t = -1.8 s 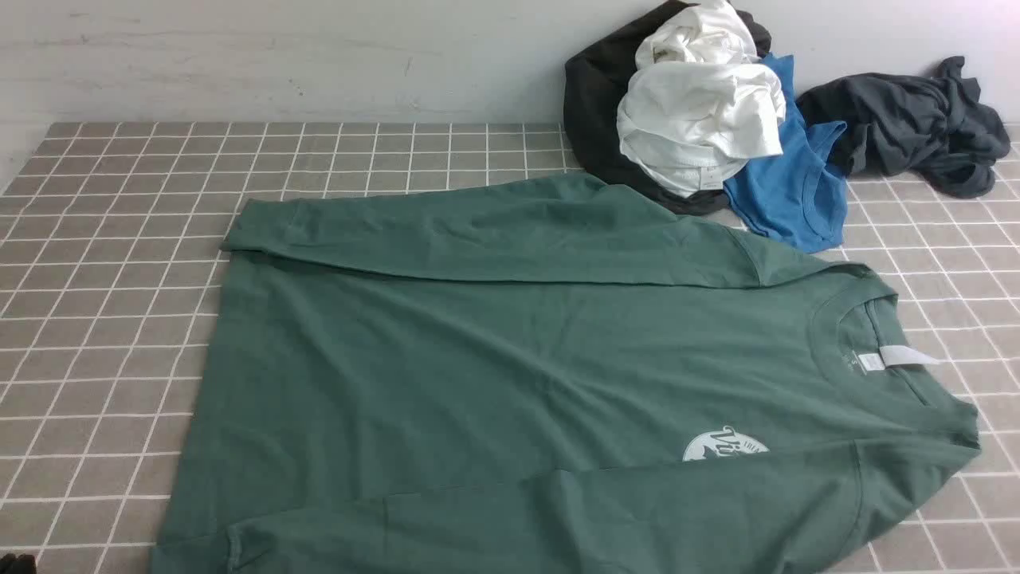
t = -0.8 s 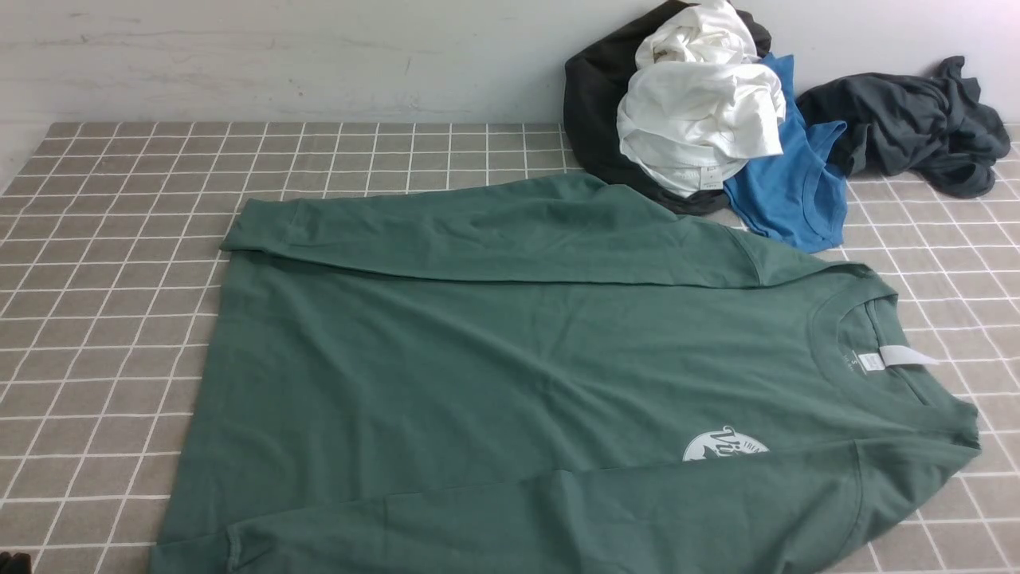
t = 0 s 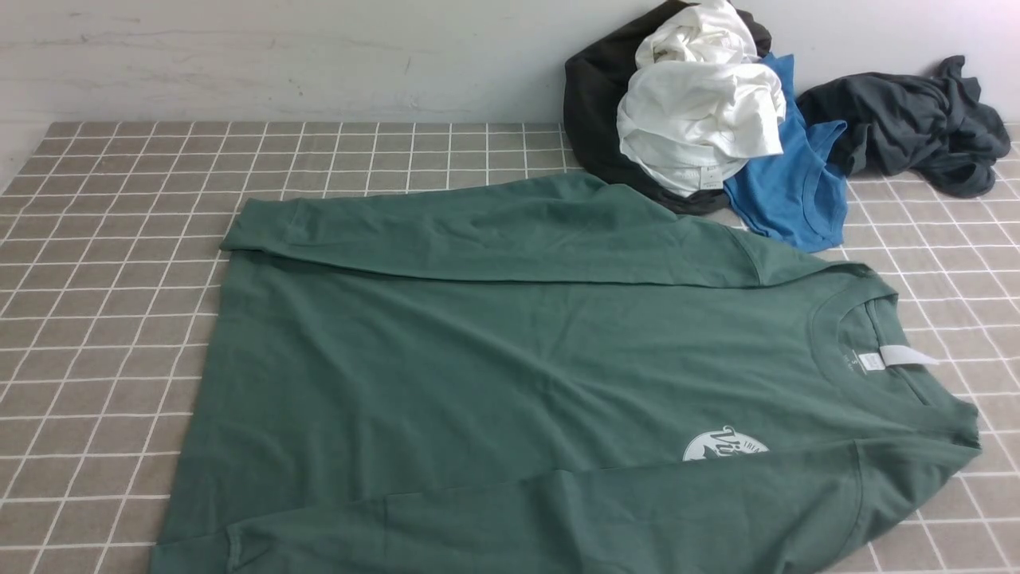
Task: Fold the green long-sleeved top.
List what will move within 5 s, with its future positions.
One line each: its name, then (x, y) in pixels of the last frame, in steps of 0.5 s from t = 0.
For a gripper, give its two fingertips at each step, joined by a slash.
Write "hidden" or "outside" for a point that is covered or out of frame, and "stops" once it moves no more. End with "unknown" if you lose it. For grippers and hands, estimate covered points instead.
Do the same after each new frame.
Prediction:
robot's left gripper: outside (26, 344)/(27, 344) (117, 538)/(182, 535) (172, 541)/(175, 541) (190, 318)/(190, 318) (218, 304)/(228, 305) (202, 230)/(245, 223) (241, 233)/(247, 231) (210, 205)/(213, 205) (191, 419)/(209, 423) outside
robot's right gripper: outside outside (860, 438)/(860, 438) (852, 434)/(852, 434) (850, 427)/(850, 427) (850, 426)/(850, 426) (842, 421)/(843, 421) (841, 410)/(841, 410) (841, 410)/(841, 409) (841, 410)/(841, 409) (845, 429)/(846, 428)

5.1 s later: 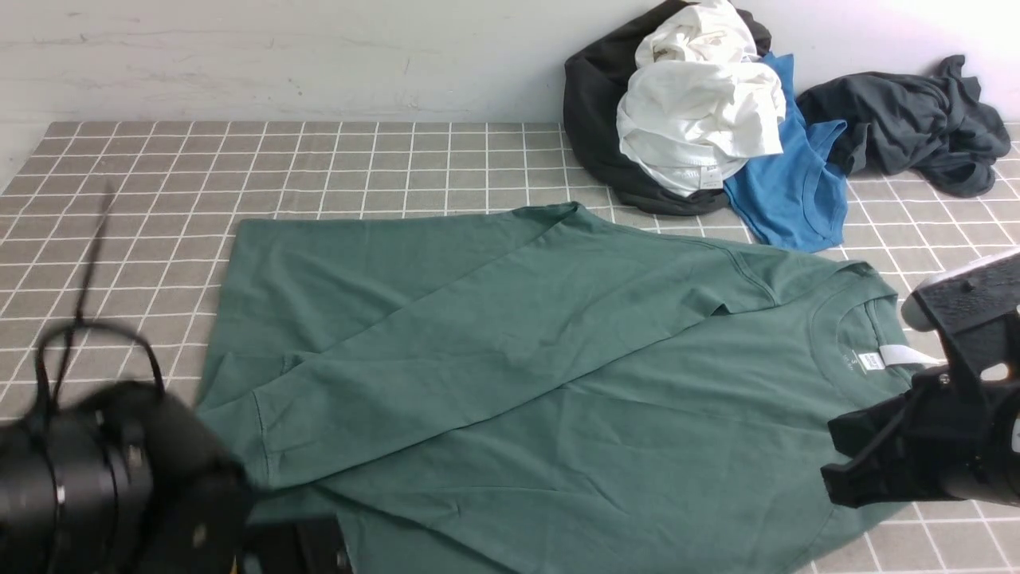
green long-sleeved top: (534, 408) (534, 408) (534, 408) (534, 408) (534, 408) (534, 408) (534, 408) (534, 408) (534, 408) (527, 405) (513, 400)
robot's right gripper: (845, 433)/(846, 433) (832, 437)/(832, 437) (815, 447)/(816, 447) (816, 452)/(816, 452) (774, 423)/(774, 423) (723, 380)/(723, 380) (722, 390)/(722, 389) (788, 495)/(785, 469) (850, 568)/(837, 524) (825, 511)/(825, 509) (793, 429)/(794, 427)

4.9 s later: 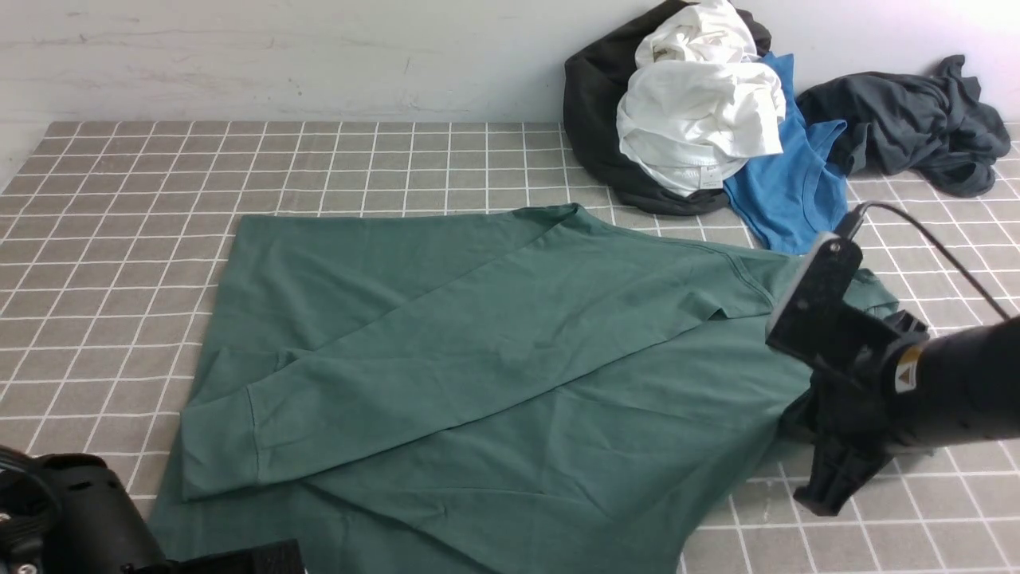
green long-sleeved top: (513, 400) (513, 400) (511, 400) (504, 375) (497, 337) (505, 335) (513, 333) (513, 334) (513, 335) (513, 335) (522, 320)
robot's left gripper: outside outside outside (127, 542)/(128, 543) (214, 228)/(216, 228) (266, 311)/(276, 316) (257, 339)/(284, 354) (228, 390)/(250, 400) (204, 371)/(238, 387) (217, 369)/(235, 378) (218, 252)/(219, 252)
robot's right gripper: (793, 429)/(794, 427) (798, 443)/(799, 442) (796, 429)/(797, 428) (841, 405)/(841, 403) (756, 229)/(757, 228) (743, 255)/(744, 254) (743, 260)/(744, 259) (744, 261)/(745, 260) (738, 262)/(739, 261) (729, 264)/(730, 263) (763, 233)/(763, 232)

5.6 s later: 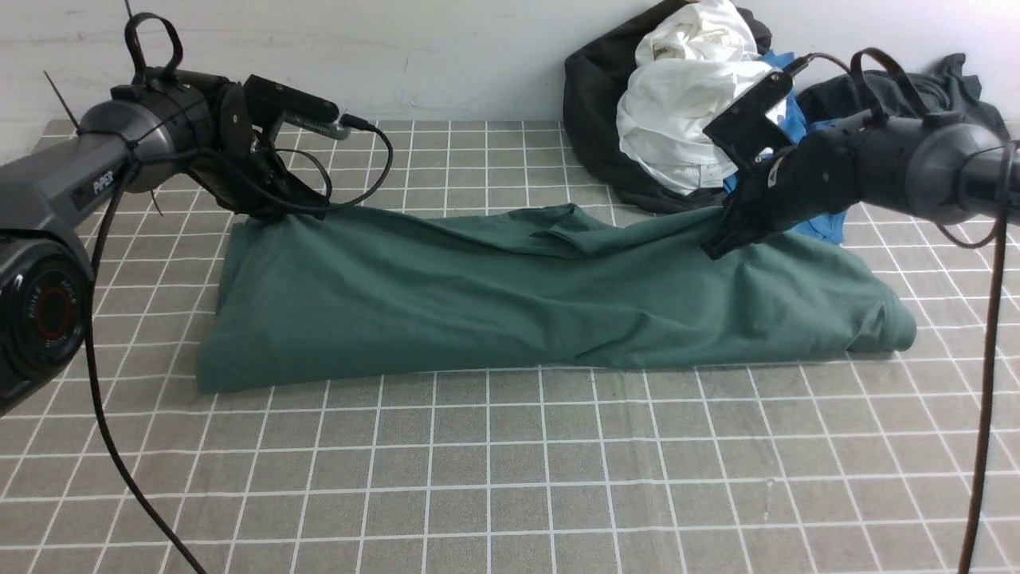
green long-sleeved top: (537, 297) (539, 298) (539, 296) (539, 295) (539, 294) (539, 293) (551, 295) (573, 297) (594, 299) (564, 316) (564, 311)
robot's left gripper: (275, 206)/(283, 209) (258, 172)/(286, 181) (334, 234)/(335, 234) (305, 278)/(306, 278) (271, 376)/(272, 376) (196, 264)/(197, 264) (178, 280)/(179, 280) (169, 340)/(170, 340) (146, 339)/(147, 340) (153, 336)/(155, 336) (166, 302)/(168, 303)
robot's right gripper: (732, 220)/(738, 215) (686, 193)/(699, 185) (603, 205)/(603, 205) (690, 210)/(690, 210) (789, 314)/(790, 314) (885, 217)/(891, 217) (861, 324)/(915, 334) (870, 300)/(873, 300) (898, 97)/(901, 96) (452, 295)/(461, 290) (469, 271)/(509, 244)

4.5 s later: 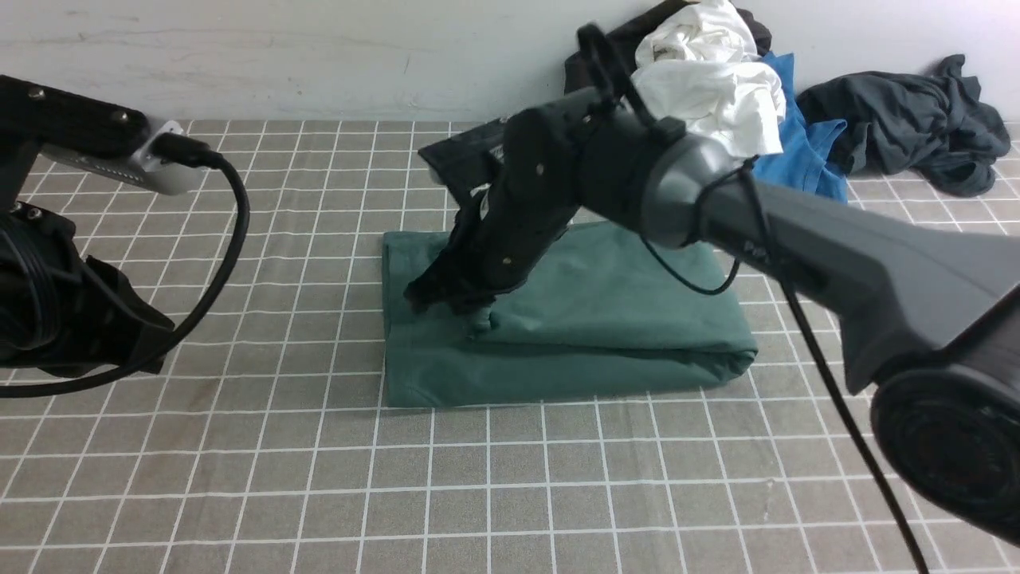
robot's left gripper: (153, 336)/(155, 336) (166, 302)/(168, 303) (107, 257)/(109, 259) (83, 307)/(85, 308) (105, 319)/(106, 320) (105, 319)/(107, 319) (105, 319)/(107, 319) (105, 318)/(107, 319) (97, 346)/(99, 347) (34, 505)/(35, 505) outside
robot's right gripper: (452, 295)/(461, 290) (469, 271)/(509, 244) (407, 287)/(408, 286) (650, 117)/(650, 116) (784, 382)/(784, 382) (890, 509)/(890, 509) outside outside stops

